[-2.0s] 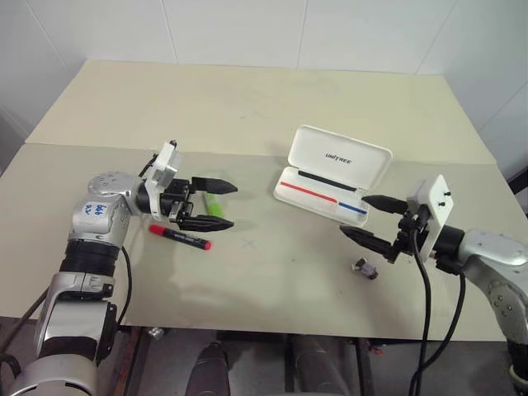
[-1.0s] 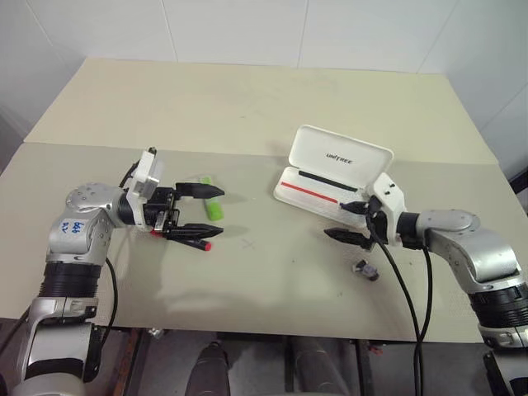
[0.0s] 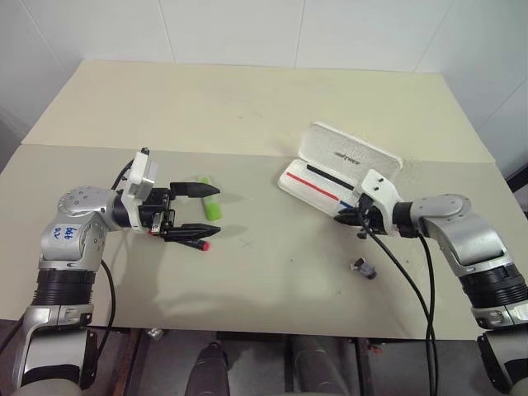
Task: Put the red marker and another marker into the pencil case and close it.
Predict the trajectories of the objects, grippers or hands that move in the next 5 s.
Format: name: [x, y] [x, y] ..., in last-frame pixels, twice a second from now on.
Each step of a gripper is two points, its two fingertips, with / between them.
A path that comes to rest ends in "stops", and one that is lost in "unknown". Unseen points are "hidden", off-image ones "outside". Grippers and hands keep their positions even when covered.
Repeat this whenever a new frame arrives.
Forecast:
white pencil case: [340, 172] [291, 190] [295, 204] [296, 213] [290, 211] [287, 214] [289, 215] stops
red and black marker: [179, 238] [179, 238] [179, 238] [179, 238] [179, 238] [179, 238] [185, 228] [190, 218] stops
left gripper: [220, 191]/[221, 229] [219, 195]/[218, 233] [209, 200]/[207, 239] [203, 203]/[201, 243] [190, 210]/[187, 248] [187, 224]/[184, 258] [188, 221]/[185, 255] [189, 218]/[186, 252] [188, 215]/[186, 248] [189, 209]/[186, 241] [190, 209]/[188, 235]
right gripper: [338, 212]/[333, 218] [304, 234]/[300, 241] [309, 247]/[306, 255] [312, 247]/[309, 275] [309, 223]/[303, 266] [308, 252]/[309, 295] [309, 251]/[310, 293] [311, 250]/[311, 291] stops

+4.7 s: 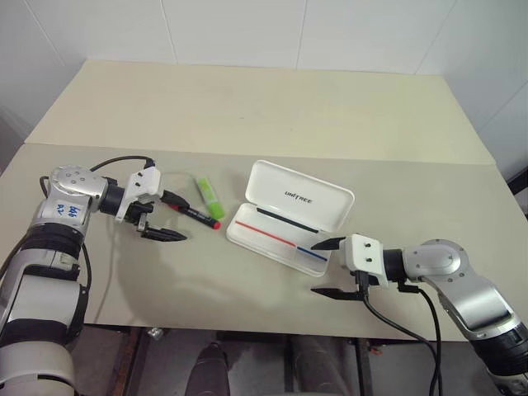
red and black marker: [192, 215] [186, 217] [180, 220] [187, 203] [234, 195] [271, 203] [287, 215] [290, 221] stops
left gripper: [190, 206]/[187, 238] [189, 211]/[188, 232] [189, 215]/[189, 226] [197, 197]/[197, 207] [243, 192]/[241, 202] [279, 202]/[274, 212] [293, 214]/[287, 223] [297, 217]/[292, 229] [303, 210]/[293, 235] [299, 203]/[286, 240] [252, 188]/[243, 226]
right gripper: [310, 248]/[310, 290] [310, 246]/[309, 288] [309, 245]/[309, 286] [310, 250]/[309, 292] [309, 249]/[308, 291] [309, 245]/[305, 288] [322, 238]/[313, 280] [348, 230]/[331, 265] [350, 230]/[332, 265] [349, 228]/[332, 264] [340, 221]/[325, 259]

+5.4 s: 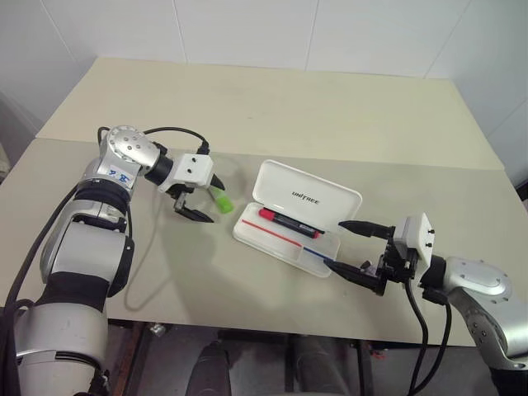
green highlighter: [216, 194] [216, 194] [216, 194] [216, 195] [216, 198] [217, 198] [227, 188] [245, 207] [264, 226] [274, 231] [277, 234]
left gripper: [224, 190]/[214, 222] [225, 188]/[215, 219] [221, 184]/[211, 214] [223, 187]/[215, 214] [223, 192]/[218, 214] [223, 192]/[222, 206] [232, 182]/[231, 197] [252, 201]/[248, 217] [272, 220]/[265, 236] [282, 225]/[275, 241] [286, 224]/[279, 244]
right gripper: [338, 224]/[323, 261] [341, 229]/[324, 265] [342, 230]/[324, 266] [343, 228]/[324, 264] [343, 226]/[324, 262] [345, 226]/[326, 262] [354, 230]/[335, 265] [354, 231]/[334, 266] stops

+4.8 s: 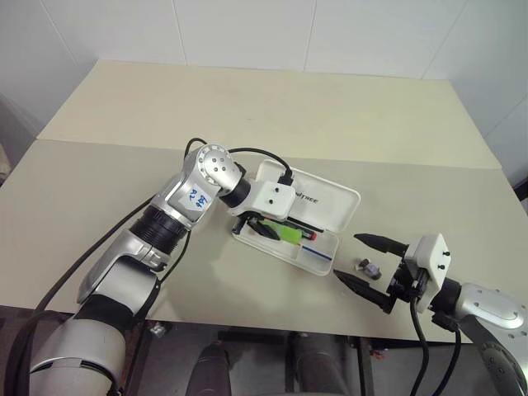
green highlighter: [278, 229] [276, 241] [271, 242] stops
small grey eraser: [366, 269] [366, 269] [366, 269] [366, 269] [372, 261] [354, 246] [320, 251] [318, 261] stops
left gripper: [285, 224]/[280, 239] [288, 224]/[277, 251] [299, 221]/[283, 256] [293, 217]/[275, 260] [271, 208]/[256, 252] [259, 199]/[248, 242] [252, 196]/[242, 237] [253, 193]/[245, 236] [259, 171]/[255, 214] [254, 161]/[253, 165] [250, 162]/[249, 165]
right gripper: [354, 235]/[333, 270] [354, 236]/[333, 270] [361, 239]/[339, 270] [379, 249]/[355, 272] [378, 255]/[365, 264] [355, 243]/[348, 251] [321, 243]/[315, 256] [327, 239]/[314, 268] [351, 229]/[335, 266] [367, 221]/[348, 258] [370, 219]/[349, 255]

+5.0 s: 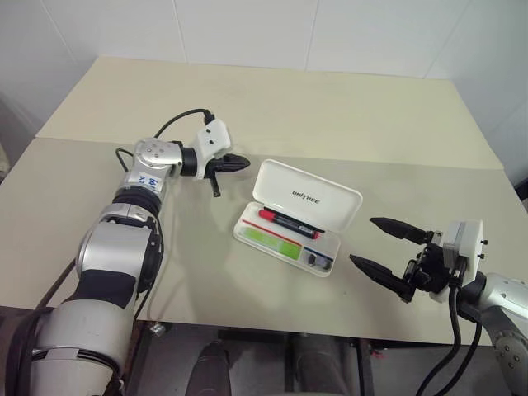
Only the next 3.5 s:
white pencil case: [293, 217] [297, 224] [292, 233] [288, 239] stops
left gripper: [250, 162]/[249, 165] [266, 171]/[264, 177] [269, 188]/[267, 193] [273, 207]/[271, 211] [277, 220]/[274, 224] [282, 206]/[280, 209] [262, 187]/[262, 209] [241, 178]/[241, 217]
right gripper: [370, 219]/[349, 255] [376, 220]/[355, 255] [382, 225]/[369, 265] [388, 225]/[379, 269] [389, 221]/[379, 264] [389, 217]/[378, 259] [389, 214]/[379, 254] [389, 213]/[380, 252]

